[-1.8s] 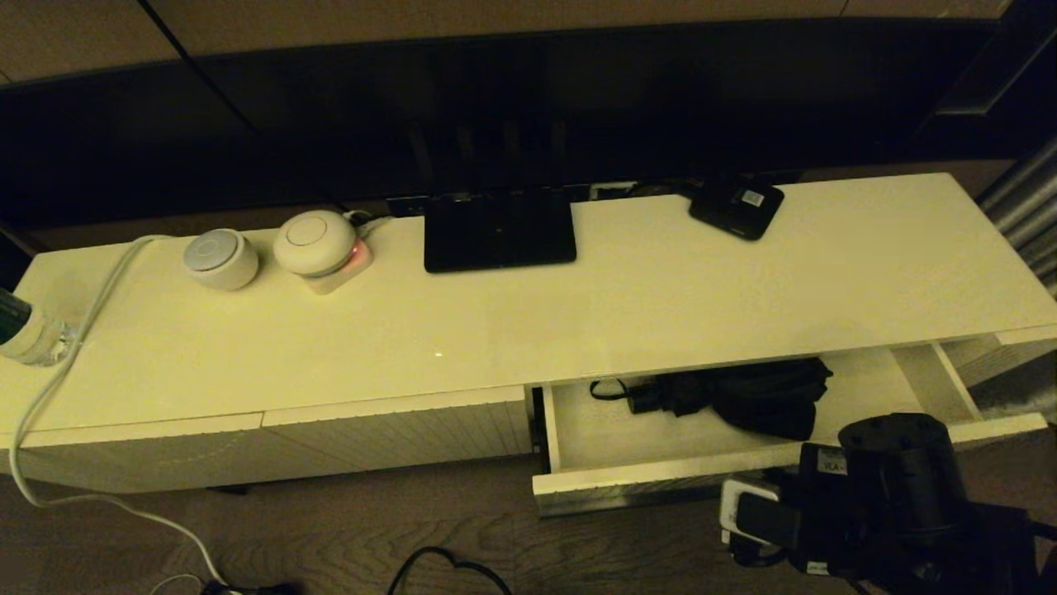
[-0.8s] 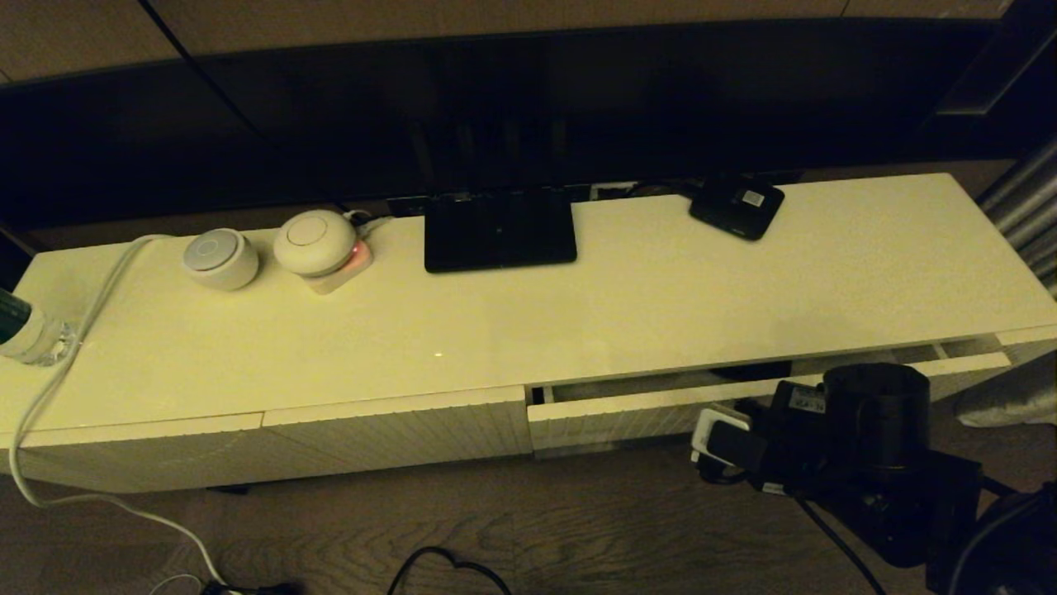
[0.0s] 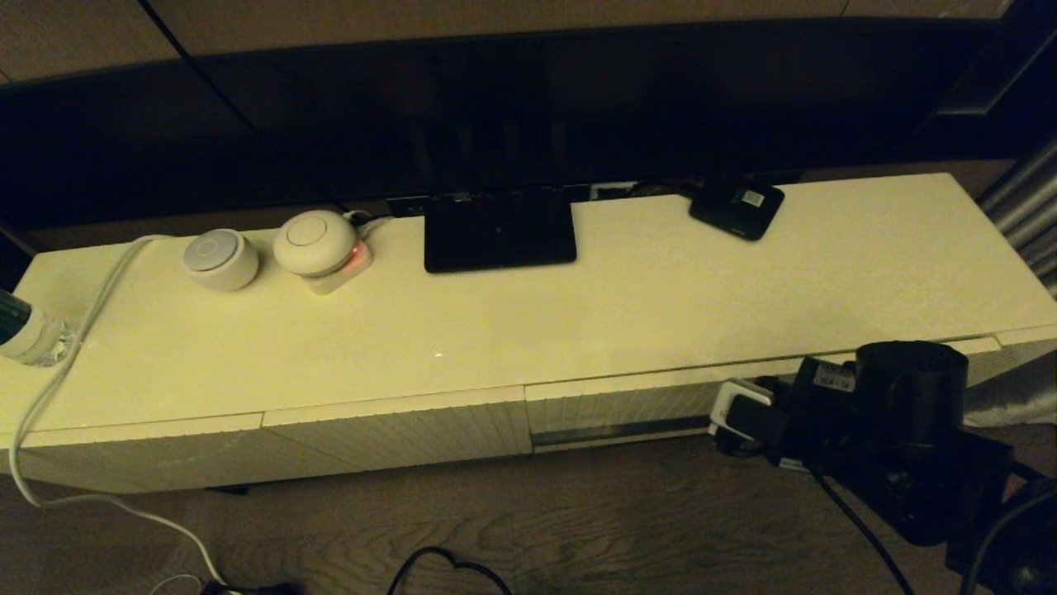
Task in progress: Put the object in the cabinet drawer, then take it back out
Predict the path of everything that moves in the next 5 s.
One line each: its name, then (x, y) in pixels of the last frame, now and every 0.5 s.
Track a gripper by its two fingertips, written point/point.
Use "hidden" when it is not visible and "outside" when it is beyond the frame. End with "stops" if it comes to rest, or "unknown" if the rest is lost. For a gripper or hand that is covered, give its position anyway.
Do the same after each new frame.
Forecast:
robot's right gripper: (758, 387)/(759, 386) (816, 489)/(816, 487) (806, 512)/(806, 510) (803, 534)/(803, 531) (799, 549)/(799, 546) (810, 563)/(810, 561) (802, 554)/(802, 552) (789, 593)/(789, 590) outside/(771, 586) outside/(768, 551) outside/(777, 529)

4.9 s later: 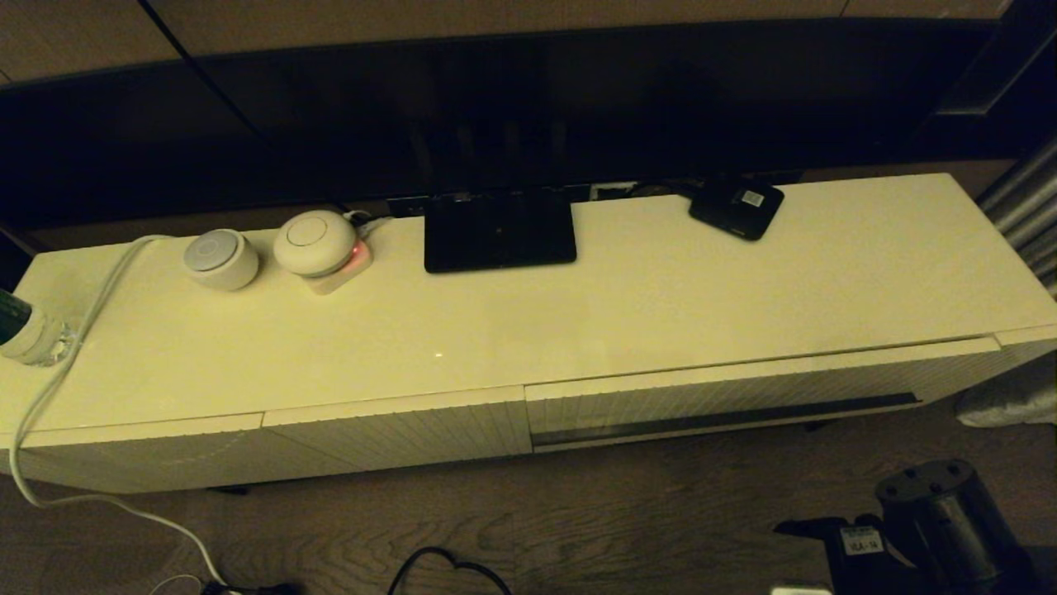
robot's right gripper: outside/(780, 531) outside/(767, 521) outside/(753, 501) (762, 564)/(744, 475) (748, 544)/(733, 460) (736, 525)/(722, 445) (733, 515)/(720, 437) (729, 509)/(717, 433) (721, 494)/(711, 419) (714, 486)/(706, 414) (717, 498)/(707, 425)

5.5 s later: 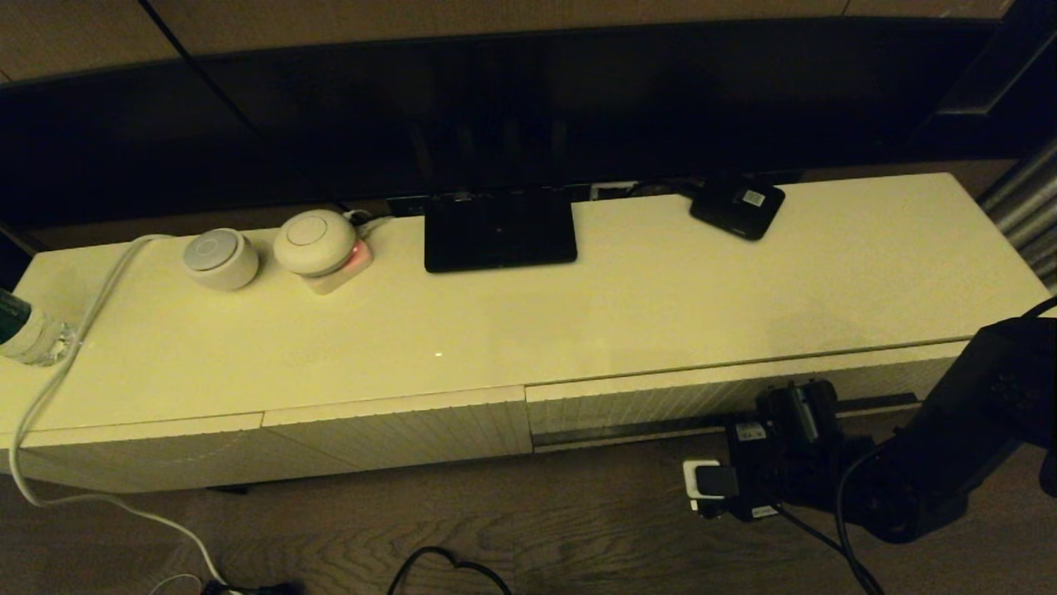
cream cabinet drawer: (737, 339) (746, 367) (750, 381) (753, 390) (753, 390) (753, 390) (753, 390) (753, 390) (754, 392) (759, 409) (764, 426)
black folding umbrella: hidden (727, 352) (731, 365) (735, 374) (735, 374) (735, 374) (735, 374) (735, 374) (736, 376) (741, 392) (746, 408)
robot's right gripper: (723, 517)/(710, 442) (732, 550)/(715, 470) (754, 584)/(733, 499) (777, 561)/(771, 530) (805, 525)/(805, 523) (840, 451)/(842, 449) (842, 450)/(844, 449) (800, 440)/(802, 440) (769, 419)/(771, 419) (764, 427)/(766, 427) (783, 471)/(785, 471)

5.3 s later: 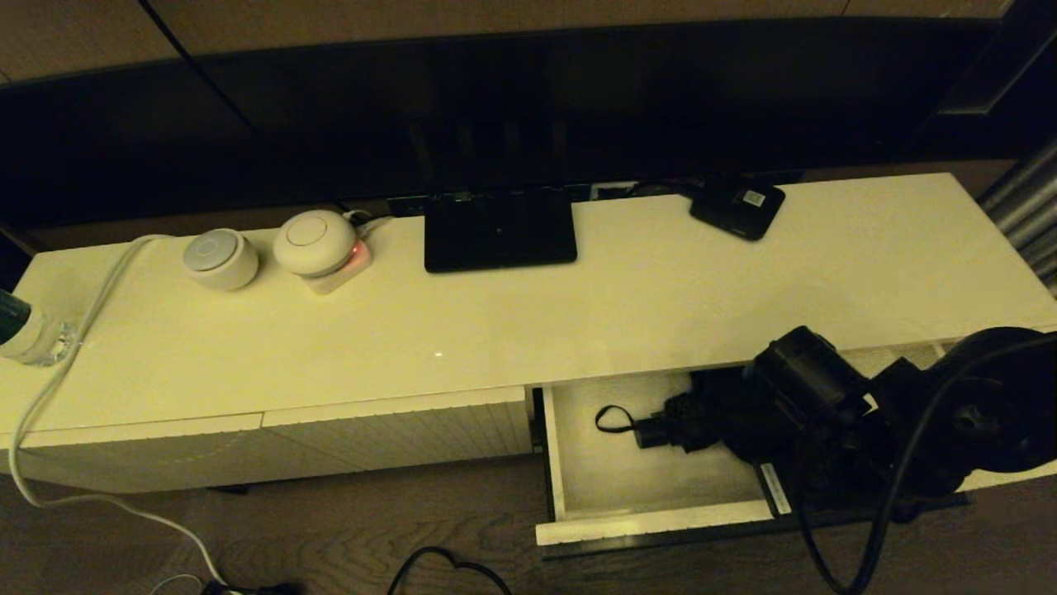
cream cabinet drawer: (766, 435) (773, 456) (777, 472) stops
black folding umbrella: (748, 416) (755, 438) (760, 454) stops
robot's right gripper: (798, 508)/(800, 507) (814, 552)/(816, 552) (825, 576)/(828, 576) (820, 500)/(822, 499) (854, 474)/(854, 472) (818, 480)/(818, 478) (805, 481)/(794, 453) (817, 506)/(787, 437) (804, 497)/(774, 420) (791, 498)/(761, 419) (785, 500)/(763, 443)

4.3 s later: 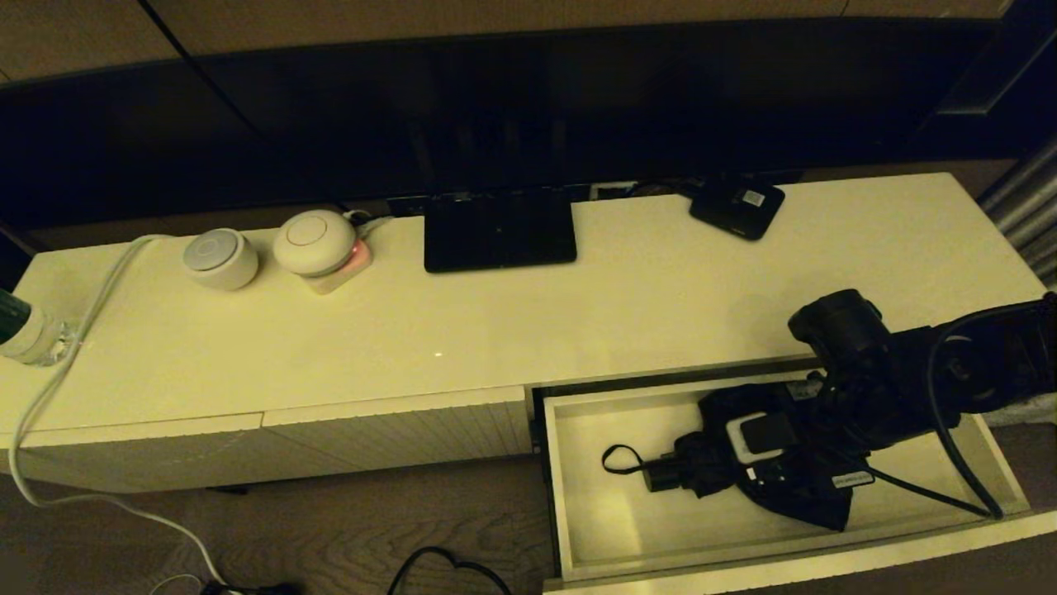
black folding umbrella: (761, 458) (761, 458) (761, 456) (775, 448) (772, 394) (765, 329) (761, 283) stops
robot's right gripper: (796, 492)/(766, 414) (791, 508)/(760, 429) (781, 487)/(767, 450) (790, 459)/(787, 451) (820, 423)/(818, 415) (858, 301)/(859, 293) (786, 282)/(790, 256) (783, 293)/(799, 225) (858, 360)/(870, 301) (838, 515)/(838, 512) outside

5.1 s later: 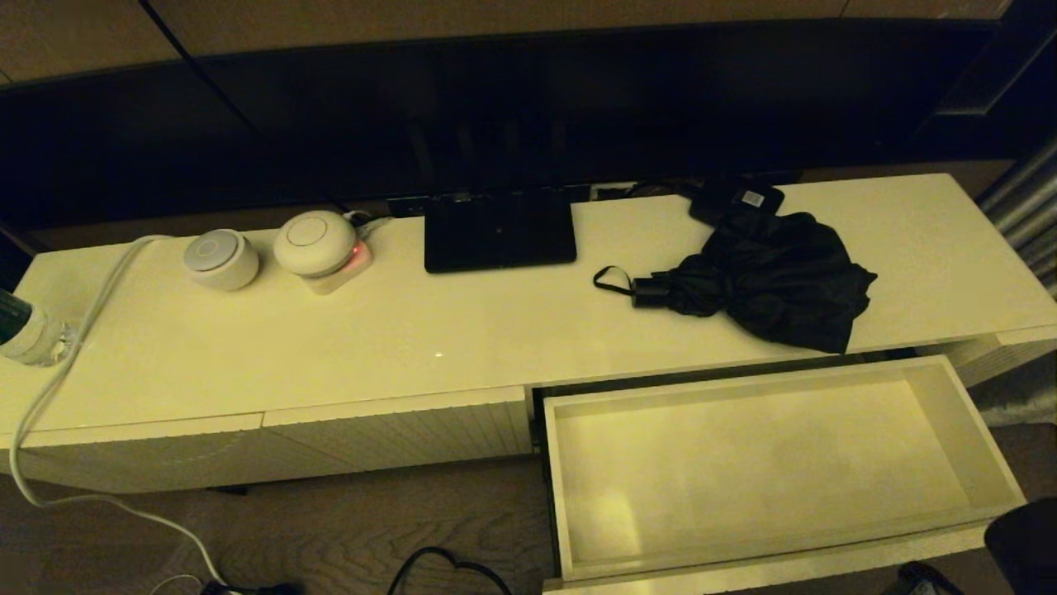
cream cabinet drawer: (778, 476) (778, 476) (775, 466) (761, 417) (744, 360) (738, 340) stops
robot's right gripper: outside outside (786, 591)/(785, 589) (766, 507)/(766, 506) (743, 420)/(743, 418) (737, 388)/(738, 386) (802, 385)/(802, 383) outside outside outside outside

